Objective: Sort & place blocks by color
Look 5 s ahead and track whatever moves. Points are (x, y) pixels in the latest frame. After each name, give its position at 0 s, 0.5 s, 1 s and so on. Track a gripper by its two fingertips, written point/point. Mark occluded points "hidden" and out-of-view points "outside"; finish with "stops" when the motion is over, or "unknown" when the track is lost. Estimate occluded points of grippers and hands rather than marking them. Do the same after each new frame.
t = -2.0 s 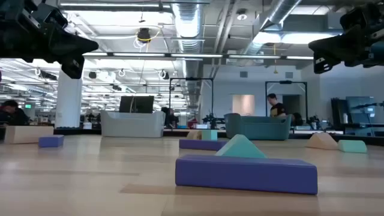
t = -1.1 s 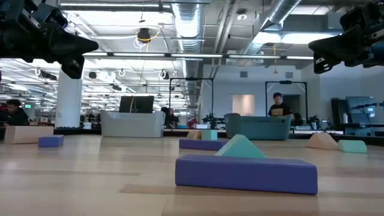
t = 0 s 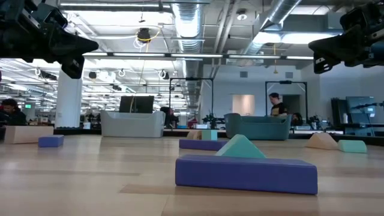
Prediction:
robot's left gripper: (97, 49)/(97, 49) (103, 52)/(103, 52) (104, 59)/(104, 59) (101, 62)/(101, 62) (102, 63)/(102, 63) (106, 47)/(106, 43) (103, 43)/(105, 32) (125, 40)/(129, 30) (145, 40)/(150, 32) (177, 61)/(186, 56) (201, 106)/(213, 104)
robot's right gripper: (313, 45)/(312, 46) (313, 45)/(311, 46) (311, 46)/(310, 46) (311, 37)/(309, 38) (291, 64)/(291, 65) (260, 37)/(260, 38) (229, 50)/(230, 50) (231, 38)/(235, 42) (245, 57)/(254, 64) (252, 67)/(263, 75) (268, 55)/(278, 64)

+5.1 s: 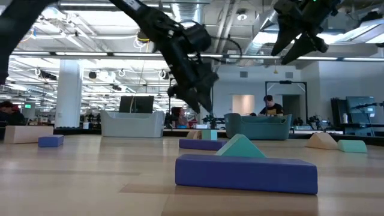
small beige wooden block: (195, 136) (195, 136) (196, 136) (199, 117) (203, 87) (164, 94) (137, 106) hidden hidden hidden hidden
robot's left gripper: (199, 113)/(210, 113) (190, 137)/(199, 140) (193, 137)/(198, 138) (194, 129)/(198, 130) (202, 87)/(205, 87) (154, 92)/(157, 93) (120, 123)/(125, 124) (123, 123)/(131, 124) (155, 94)/(162, 92) (164, 89)/(174, 84) (151, 77)/(159, 71)
robot's right gripper: (271, 56)/(282, 65) (277, 57)/(288, 66) (277, 56)/(288, 65) (269, 56)/(281, 65) (264, 53)/(275, 62) (256, 53)/(268, 61) (232, 64)/(246, 75) (250, 77)/(262, 84) (264, 96)/(273, 101) (262, 93)/(268, 101) (244, 91)/(255, 101)

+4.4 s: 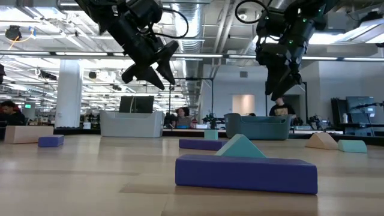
beige triangular block: (322, 142) (322, 142) (322, 142) (322, 142) (322, 142) (322, 142) (324, 142) (300, 108) (258, 51) (225, 5) (224, 5)
robot's left gripper: (165, 88)/(174, 84) (161, 80)/(169, 74) (141, 67)/(145, 60) (143, 60)/(145, 47) (149, 23)/(155, 11) (152, 41)/(158, 30) (154, 53)/(161, 42) (166, 39)/(174, 24) (176, 28)/(183, 11) (208, 10)/outside (214, 18)/outside
robot's right gripper: (265, 95)/(271, 102) (247, 91)/(257, 101) (228, 88)/(244, 105) (306, 101)/(328, 109) (302, 64)/(322, 76) (312, 120)/(333, 121) (309, 145)/(329, 146) (298, 139)/(307, 142) (226, 23)/(230, 31) (216, 2)/(219, 7) outside/(215, 4)

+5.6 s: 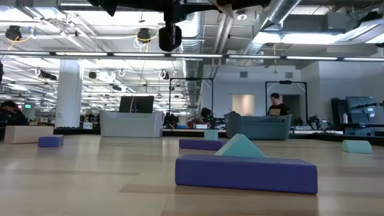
beige triangular block: (223, 5) (225, 21) (209, 52) (166, 93) (136, 108) hidden hidden hidden hidden hidden hidden
beige rectangular block: (29, 134) (29, 134) (29, 134) (29, 134) (29, 134) (29, 134) (29, 134) (28, 132) (29, 133) (35, 134) (102, 105)
robot's left gripper: (218, 5)/(219, 1) (217, 17)/(217, 17) (205, 48)/(205, 48) (161, 84)/(161, 84) (133, 104)/(134, 104) (113, 105)/(121, 104) (58, 111)/(65, 111) (42, 123)/(49, 124) (36, 132)/(47, 134) (29, 139)/(42, 140) (106, 104)/(111, 103)
robot's right gripper: (214, 2)/(217, 8) (207, 4)/(212, 12) outside/(223, 3) (232, 37)/(238, 38) (225, 51)/(231, 54) (225, 57)/(232, 62) (216, 46)/(223, 55) (216, 45)/(223, 55) (218, 49)/(225, 57) (219, 49)/(226, 58) (227, 40)/(234, 48)

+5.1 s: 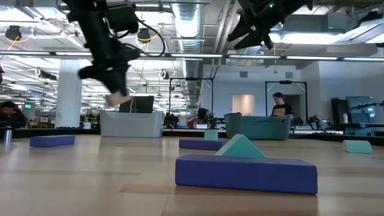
beige rectangular block: (118, 98) (125, 110) hidden hidden hidden hidden hidden hidden hidden hidden hidden
robot's left gripper: (119, 97)/(125, 96) (119, 100)/(128, 98) (129, 93)/(141, 89) (165, 48)/(170, 40) (174, 43)/(173, 34) (154, 43)/(150, 34) (158, 23)/(155, 12) (144, 0)/outside (134, 10)/outside (155, 22)/(153, 6) (168, 24)/(172, 10)
robot's right gripper: (227, 41)/(234, 49) (235, 47)/(242, 54) (238, 22)/(245, 34) outside/(262, 19) outside/(295, 5) (327, 17)/(354, 30) outside (377, 60)/outside (359, 110)/(372, 107) (356, 120)/(369, 121) (341, 108)/(350, 113)

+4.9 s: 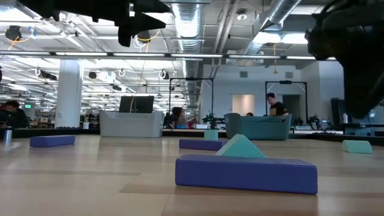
robot's left gripper: (166, 24)/(170, 11) (173, 69)/(180, 55) (190, 90)/(197, 84) (193, 84)/(196, 80) (186, 74)/(185, 71) (186, 76)/(184, 74) (173, 65)/(176, 62) (177, 63)/(181, 54) (168, 32)/(175, 25) (167, 15)/(172, 10) (170, 20)/(174, 15)
robot's right gripper: (351, 114)/(360, 119) (290, 118)/(296, 124) (225, 74)/(233, 81) (225, 94)/(233, 99) (205, 106)/(211, 108) (205, 125)/(211, 124) (208, 130)/(213, 132) (203, 131)/(207, 133) (207, 129)/(210, 132) (203, 121)/(207, 125) (203, 118)/(211, 121)

